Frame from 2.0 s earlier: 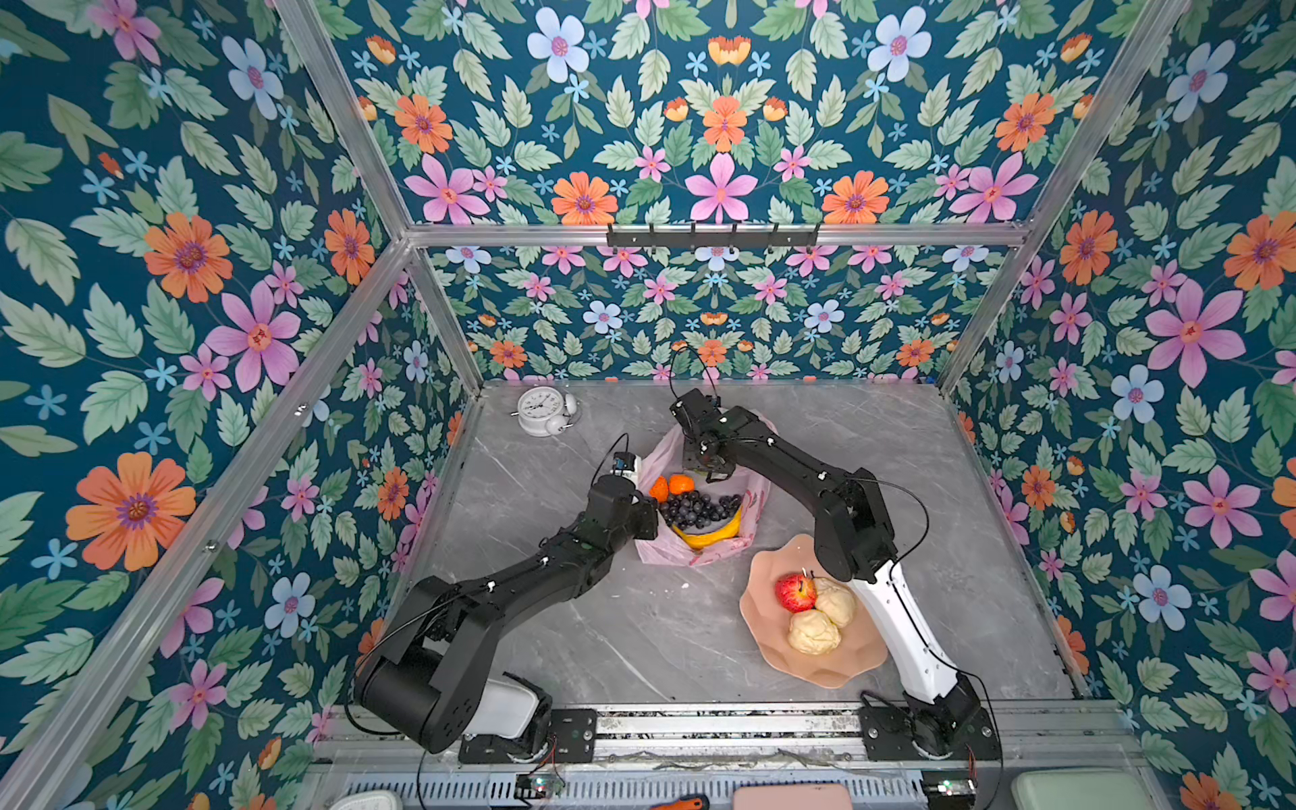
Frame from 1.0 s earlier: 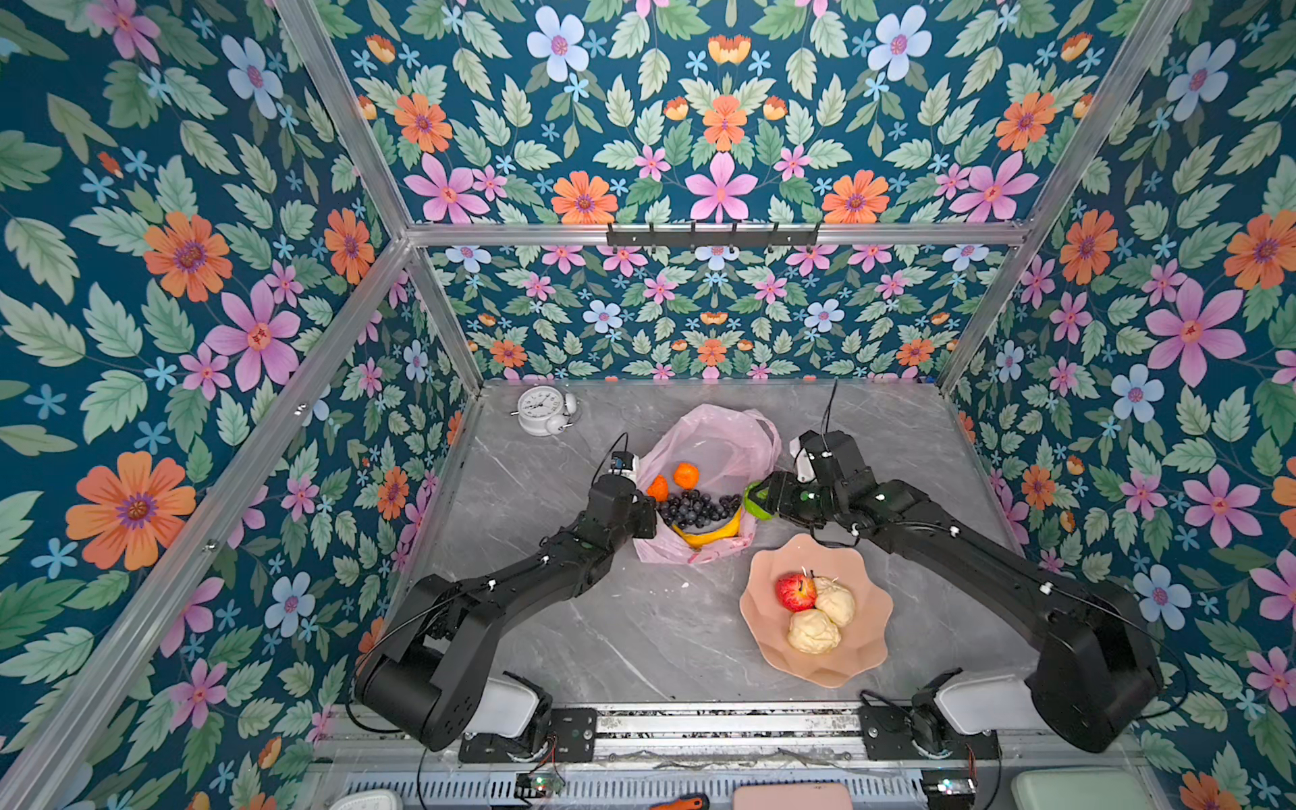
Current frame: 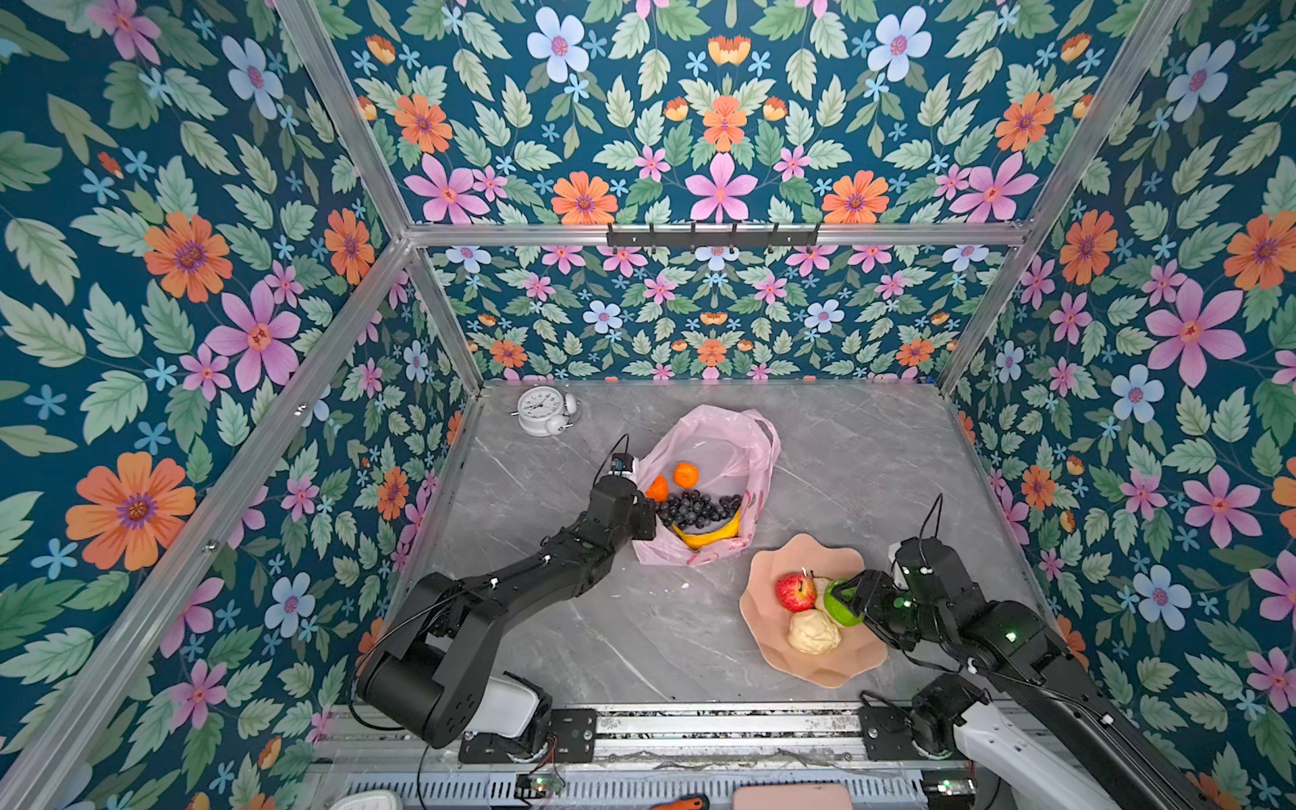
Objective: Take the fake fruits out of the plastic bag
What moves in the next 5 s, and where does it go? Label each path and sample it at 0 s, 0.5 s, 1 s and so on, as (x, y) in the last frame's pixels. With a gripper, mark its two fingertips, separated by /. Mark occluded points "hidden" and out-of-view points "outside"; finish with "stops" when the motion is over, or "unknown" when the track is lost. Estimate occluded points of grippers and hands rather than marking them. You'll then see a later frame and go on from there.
bumpy green fruit: (842, 603) (844, 615) (845, 627) (846, 637) stops
robot's left gripper: (645, 502)/(646, 502) (645, 503)/(646, 503) (645, 503)/(645, 503) (644, 503)/(645, 503) (645, 503)/(645, 503) (644, 503)/(645, 503) (644, 503)/(645, 503) (645, 503)/(645, 503) (632, 503)/(632, 503) (625, 507)/(625, 507) (620, 508)/(620, 508)
robot's right gripper: (832, 593)/(854, 612) (839, 620)/(862, 640) (835, 625)/(857, 646) (836, 618)/(867, 646) (841, 623)/(867, 645) (831, 620)/(856, 642) (825, 605)/(856, 629) (823, 605)/(852, 626) (813, 555)/(847, 569) (704, 502)/(733, 503) (664, 491)/(689, 481)

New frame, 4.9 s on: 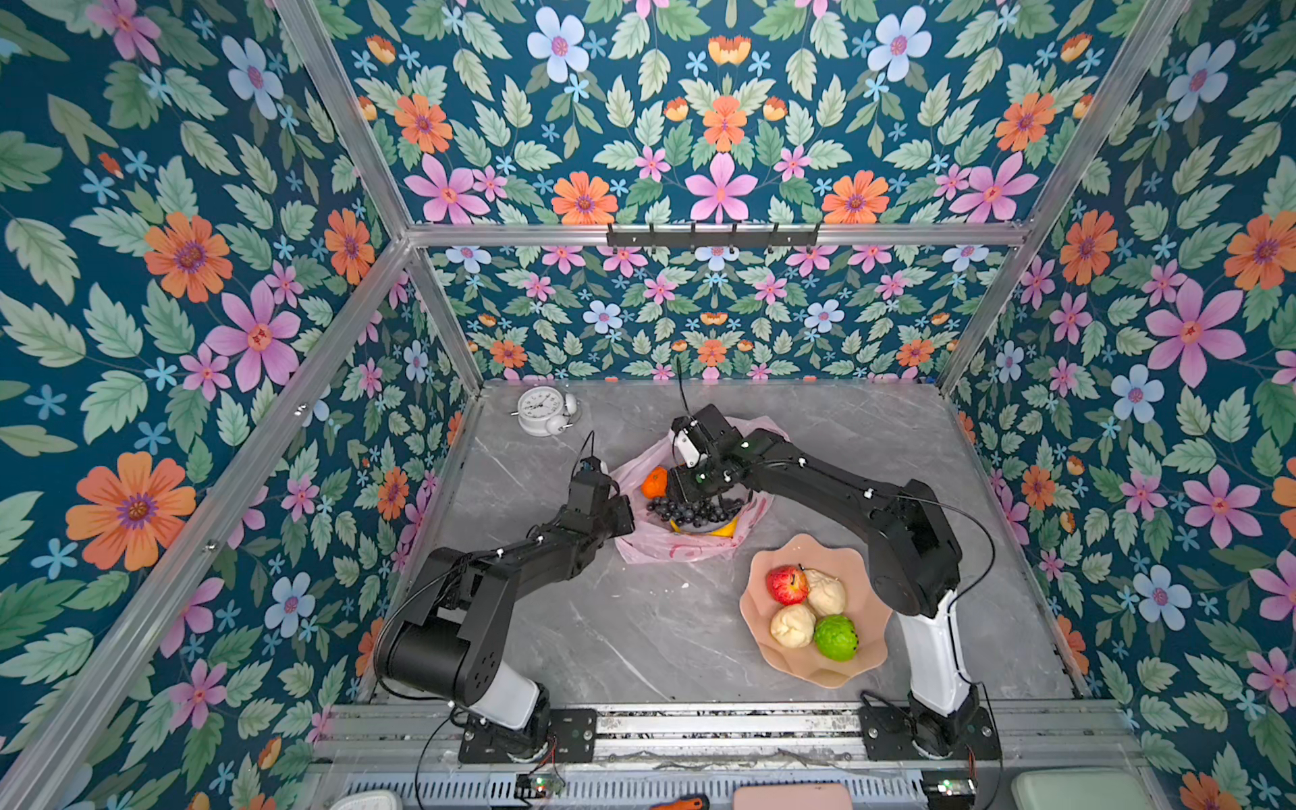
large orange: (656, 484) (656, 484) hidden hidden (670, 482) (697, 493) (741, 517) (802, 542) (852, 574) (860, 588) (859, 599)
robot's right gripper: (669, 492)/(694, 484) (648, 489)/(676, 472) (642, 484)/(671, 466) (649, 481)/(671, 468) (655, 478)/(676, 467) (673, 481)/(696, 471) (722, 518)/(747, 511) (792, 534)/(820, 534) (836, 558)/(865, 567) (847, 574)/(877, 583) (842, 584)/(873, 594)

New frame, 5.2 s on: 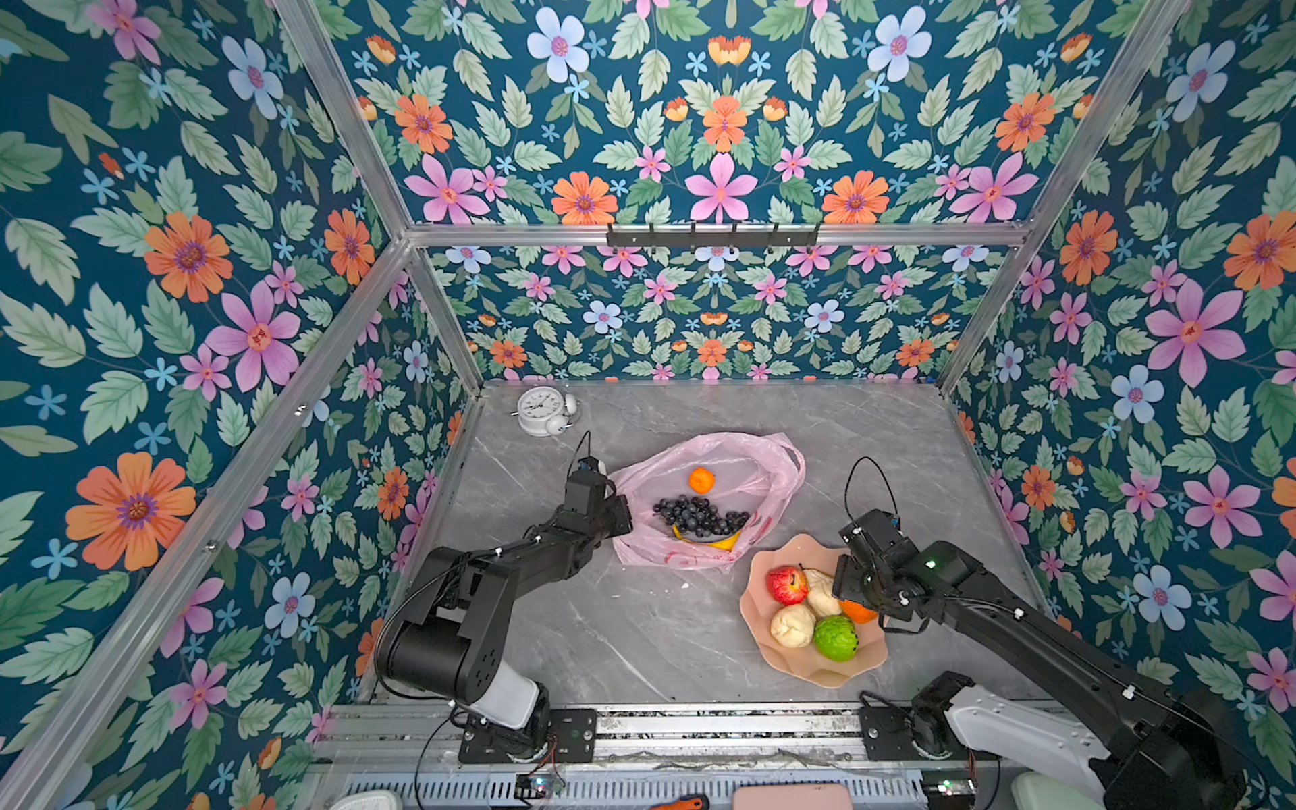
robot's right gripper: (836, 584)/(878, 596) (840, 582)/(884, 596) (841, 592)/(878, 603) (835, 581)/(872, 592) (779, 515)/(814, 523) (711, 470)/(740, 482) (707, 464)/(733, 483) (699, 462)/(720, 484) (689, 463)/(708, 482) stops

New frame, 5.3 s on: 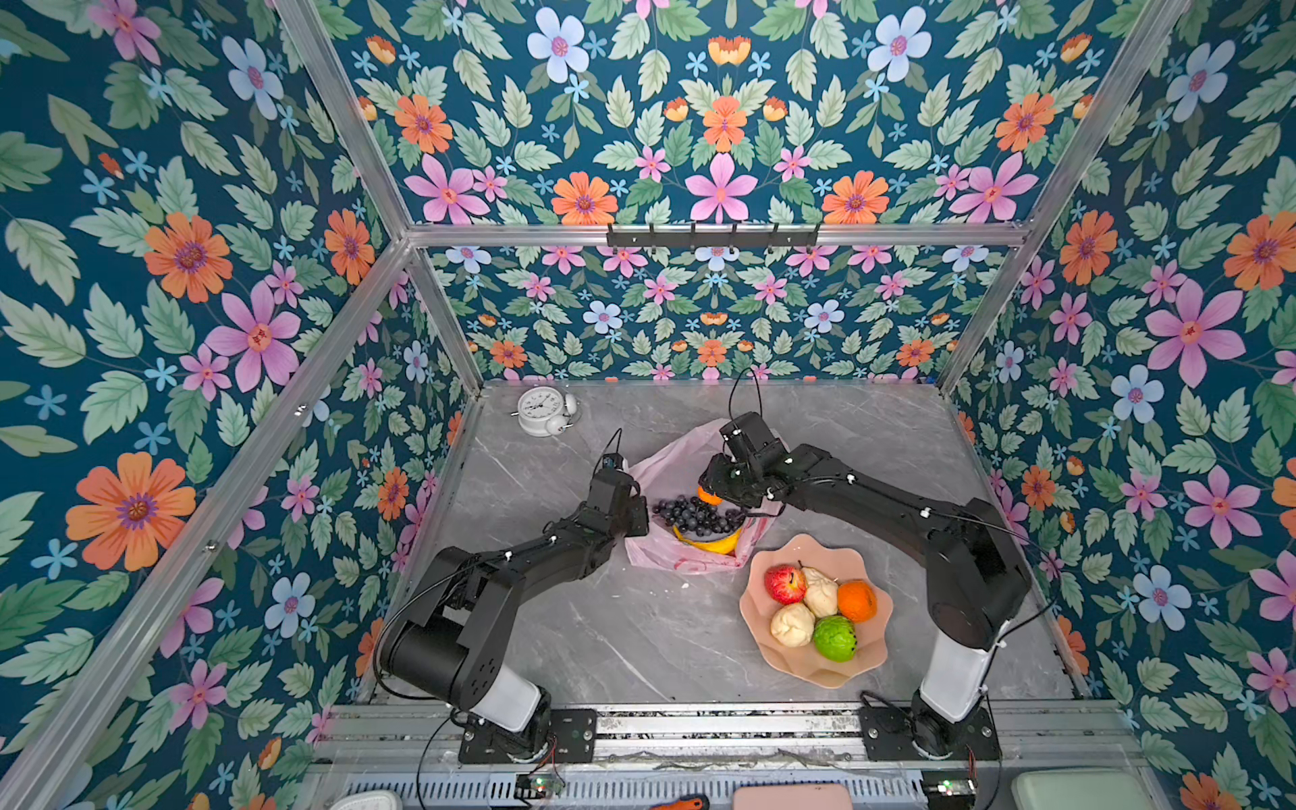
small orange: (711, 492) hidden hidden hidden hidden hidden hidden hidden (820, 605) stops
robot's left gripper: (635, 506)/(635, 506) (635, 506)/(636, 506) (634, 506)/(635, 506) (633, 506)/(633, 506) (633, 506)/(633, 506) (633, 506)/(633, 506) (633, 506)/(633, 506) (644, 508)/(644, 508) (650, 508)/(650, 509) (636, 507)/(637, 507) (607, 506)/(607, 506)
robot's right gripper: (703, 479)/(723, 487) (759, 524)/(785, 525) (808, 568)/(838, 568) (817, 588)/(847, 590) (811, 595)/(840, 597) (804, 598)/(839, 601) (797, 594)/(841, 598) (806, 563)/(854, 568) (748, 521)/(790, 520) (701, 529)/(733, 528) (695, 537)/(724, 537)

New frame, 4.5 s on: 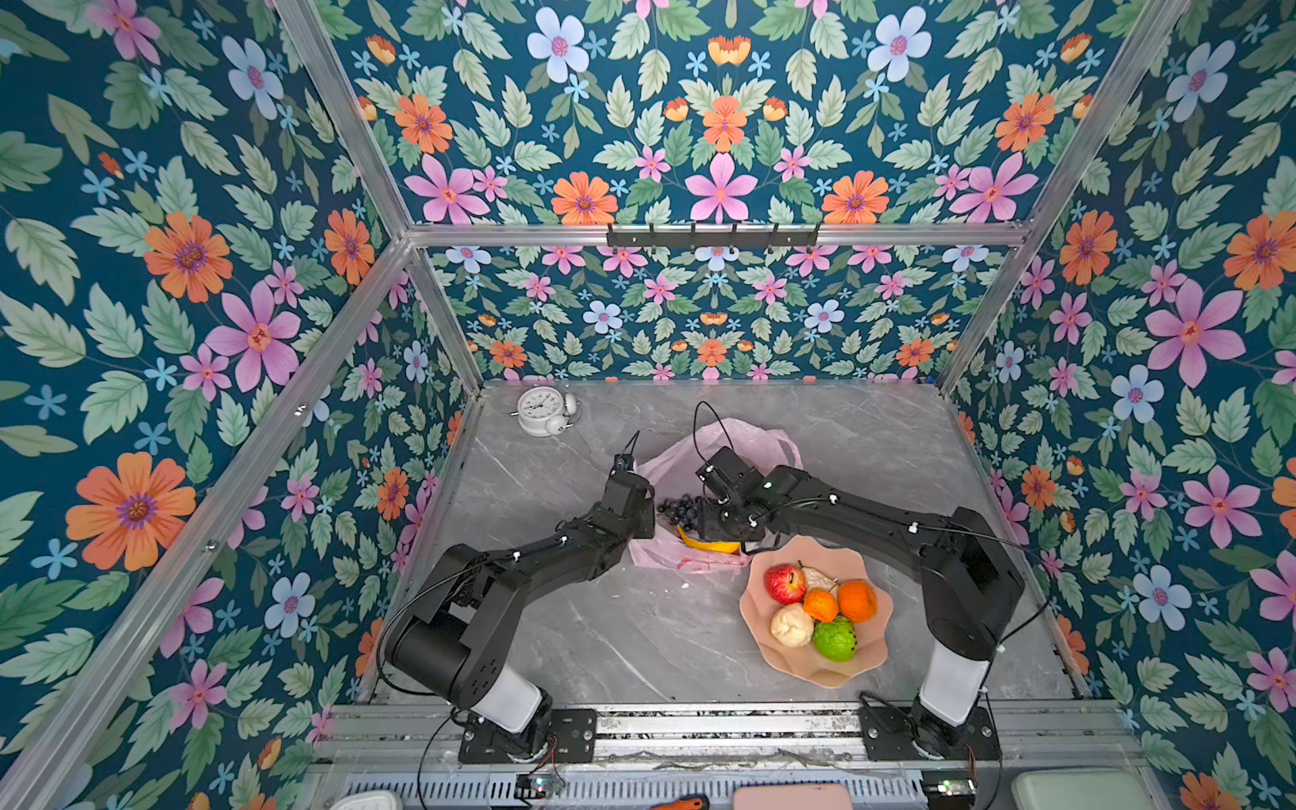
yellow banana: (711, 543) (701, 543) (703, 541) (701, 537) (701, 533) (701, 531) (701, 531) (707, 527) (712, 518) (728, 505) (780, 507)
robot's left gripper: (636, 507)/(637, 507) (607, 506)/(607, 506) (627, 507)/(628, 507) (628, 506)/(628, 506) (639, 507)/(640, 507) stops
robot's right gripper: (701, 529)/(733, 528) (695, 537)/(724, 537) (713, 540)/(741, 545) (707, 528)/(734, 533) (714, 517)/(735, 520) (714, 512)/(733, 515) (715, 509)/(735, 512) (723, 508)/(734, 510) (722, 487)/(734, 489) (737, 476)/(749, 477) (781, 483)/(793, 482)

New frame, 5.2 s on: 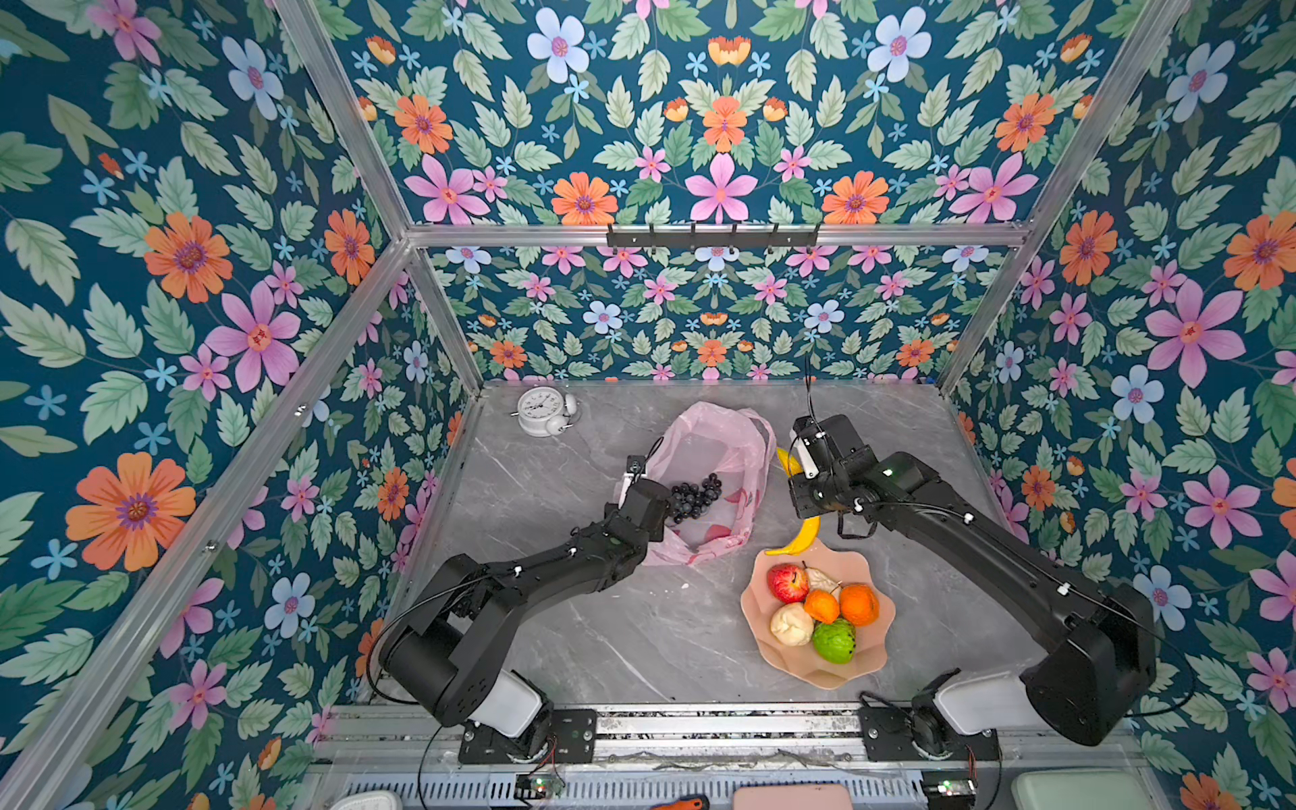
yellow banana: (802, 508) (818, 515) (826, 543) (815, 560) (804, 557) stops
robot's left gripper: (638, 504)/(640, 504) (637, 504)/(639, 504) (637, 505)/(640, 505) (638, 505)/(640, 505) (638, 505)/(640, 505) (635, 507)/(638, 507) (614, 527)/(616, 527) (625, 535)/(626, 534) (630, 539)/(631, 539) stops
robot's right gripper: (795, 492)/(807, 489) (799, 489)/(809, 480) (816, 536)/(822, 522) (819, 553)/(821, 538) (812, 547)/(816, 528) (756, 485)/(774, 471) (683, 506)/(703, 493) (669, 518)/(689, 502) (674, 545)/(698, 537) (664, 533)/(686, 529) (662, 533)/(674, 530)

